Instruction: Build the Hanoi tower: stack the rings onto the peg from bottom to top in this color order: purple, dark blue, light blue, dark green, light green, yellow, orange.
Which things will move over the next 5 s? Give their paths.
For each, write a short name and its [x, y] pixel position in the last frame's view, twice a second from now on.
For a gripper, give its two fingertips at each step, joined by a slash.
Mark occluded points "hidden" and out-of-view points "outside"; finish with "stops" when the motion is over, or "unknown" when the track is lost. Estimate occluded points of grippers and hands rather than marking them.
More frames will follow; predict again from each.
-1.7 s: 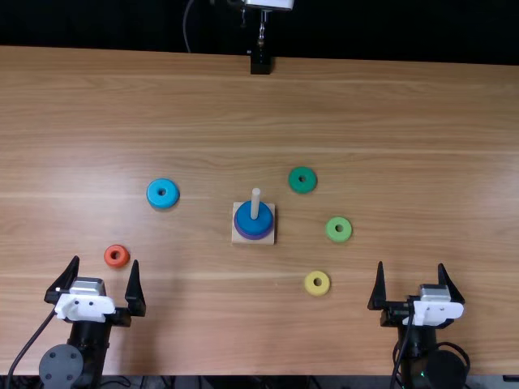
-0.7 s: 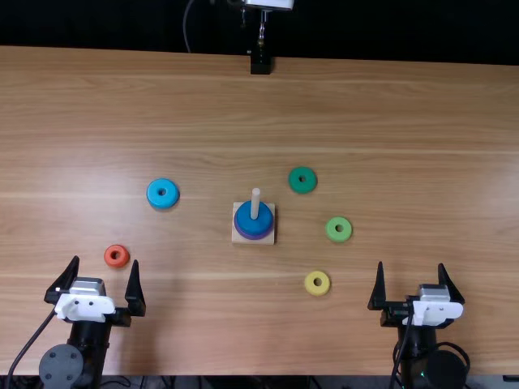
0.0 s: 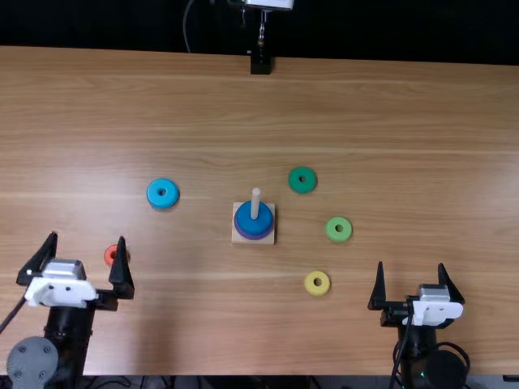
robot's left gripper: [60, 232]/[123, 237] [55, 167]/[121, 172] [99, 147]/[154, 152] [119, 181]/[168, 185] [137, 178]/[184, 184] [137, 182]/[182, 193] [136, 185]/[180, 198] [136, 187]/[180, 200] [143, 188]/[175, 197] [147, 189]/[175, 198] [160, 181]/[191, 189]

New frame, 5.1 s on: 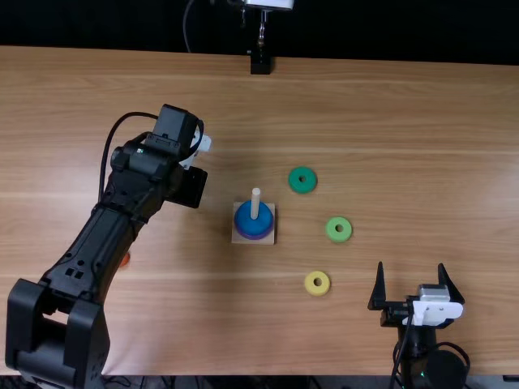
robot's left gripper: [162, 181]/[193, 189] [189, 170]/[222, 181] [218, 169]/[252, 179] [229, 175]/[264, 187] [235, 179]/[270, 191] [236, 180]/[271, 191] [237, 180]/[272, 192] [238, 181]/[272, 192] [234, 187]/[269, 198] [228, 193]/[265, 206] [225, 187]/[273, 203]

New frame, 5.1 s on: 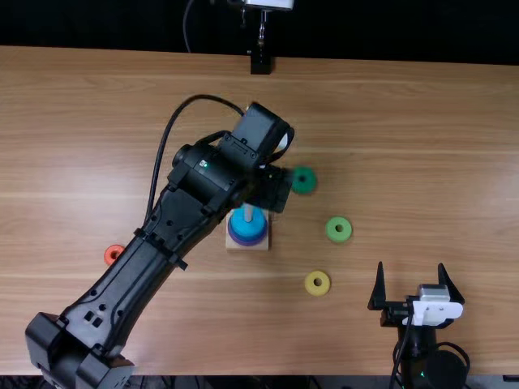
robot's left gripper: [229, 170]/[278, 185] [147, 115]/[207, 118] [79, 208]/[136, 202] [85, 260]/[138, 258] [77, 260]/[131, 259] [90, 257]/[143, 263] stops
robot's right gripper: [382, 262]/[439, 262] [382, 262]/[439, 262] [382, 262]/[439, 262] [382, 262]/[439, 262] [382, 262]/[439, 262] [382, 262]/[439, 262] [382, 262]/[439, 262] [382, 262]/[439, 262] [388, 261]/[445, 264] [403, 261]/[460, 269] [392, 233]/[458, 227]

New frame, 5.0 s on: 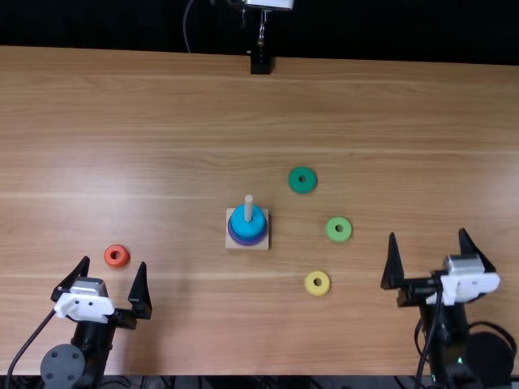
robot's right gripper: [392, 233]/[458, 227] [329, 184]/[388, 164] [297, 173]/[345, 153] [282, 167]/[325, 149] [276, 169]/[318, 155] [275, 170]/[316, 157] [276, 181]/[317, 169] [276, 180]/[317, 167] [276, 182]/[317, 169] [282, 180]/[311, 171] [287, 187]/[311, 178]

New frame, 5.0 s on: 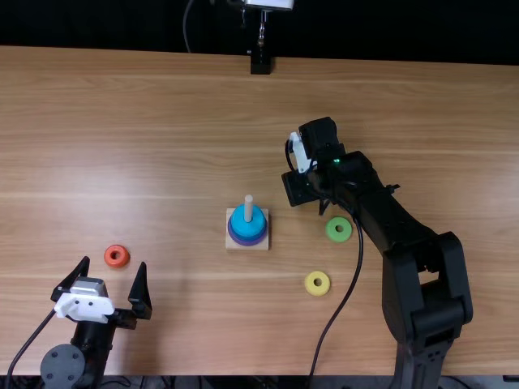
dark green ring: hidden hidden hidden hidden [280, 181] [259, 191] [252, 194] stops
robot's right gripper: [287, 187]/[311, 178] [290, 195]/[314, 185] [297, 181]/[324, 168] [286, 185]/[313, 169] [266, 192]/[293, 172] [246, 205]/[271, 183] [240, 205]/[266, 183] stops

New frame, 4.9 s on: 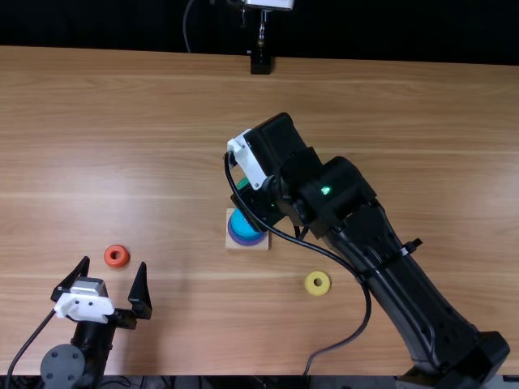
dark green ring: [251, 191] hidden hidden hidden [248, 216] stops
robot's right gripper: [238, 204]/[264, 181] [235, 206]/[261, 184] [233, 209]/[258, 187] [221, 203]/[257, 172] [240, 127]/[291, 111] [304, 193]/[348, 171] [318, 209]/[363, 191] [309, 217]/[352, 203] [308, 226]/[349, 213] [307, 228]/[349, 215] [307, 234]/[348, 221]

